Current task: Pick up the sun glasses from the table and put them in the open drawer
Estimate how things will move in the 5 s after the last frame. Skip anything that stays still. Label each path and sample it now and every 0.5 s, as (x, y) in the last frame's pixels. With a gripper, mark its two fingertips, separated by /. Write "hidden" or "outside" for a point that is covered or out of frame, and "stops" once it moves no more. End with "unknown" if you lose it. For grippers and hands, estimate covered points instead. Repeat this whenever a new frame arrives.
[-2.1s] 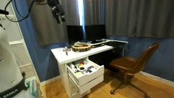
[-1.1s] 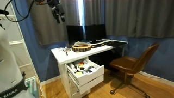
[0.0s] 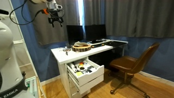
gripper: (62, 27)/(55, 27) (61, 27)/(53, 28) (61, 28)/(54, 28) (66, 34)/(59, 35) (67, 41)/(60, 41) (67, 45)/(61, 46) (68, 46)/(62, 46) (71, 48)/(65, 49) (72, 49)/(67, 50) (72, 50)/(67, 52) (72, 52)/(68, 53)

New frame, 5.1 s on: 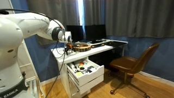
white-framed sunglasses: (67, 53) (67, 53) (67, 54) (66, 53) (65, 53) (65, 53) (66, 54) (68, 55) (70, 58) (71, 60) (72, 62)
gripper: (72, 52)/(68, 53) (70, 52)/(68, 53) (68, 53)/(68, 53) (67, 53)/(67, 53) (67, 52)/(67, 52) (68, 53)/(68, 53) (68, 53)/(68, 53) (72, 54)/(72, 54) (74, 55)/(74, 55) (74, 60)/(74, 60) (77, 60)/(76, 60)

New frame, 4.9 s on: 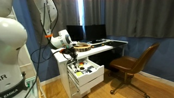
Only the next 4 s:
white-framed sunglasses: (71, 62) (74, 63) (75, 65) (75, 66) stops
gripper: (76, 60)/(76, 60) (78, 60)/(78, 60) (79, 62)/(78, 62) (79, 63)/(79, 63) (79, 65)/(78, 65) (83, 62)/(79, 62) (82, 62)/(76, 62) (78, 59)/(73, 59) (77, 52)/(73, 54)

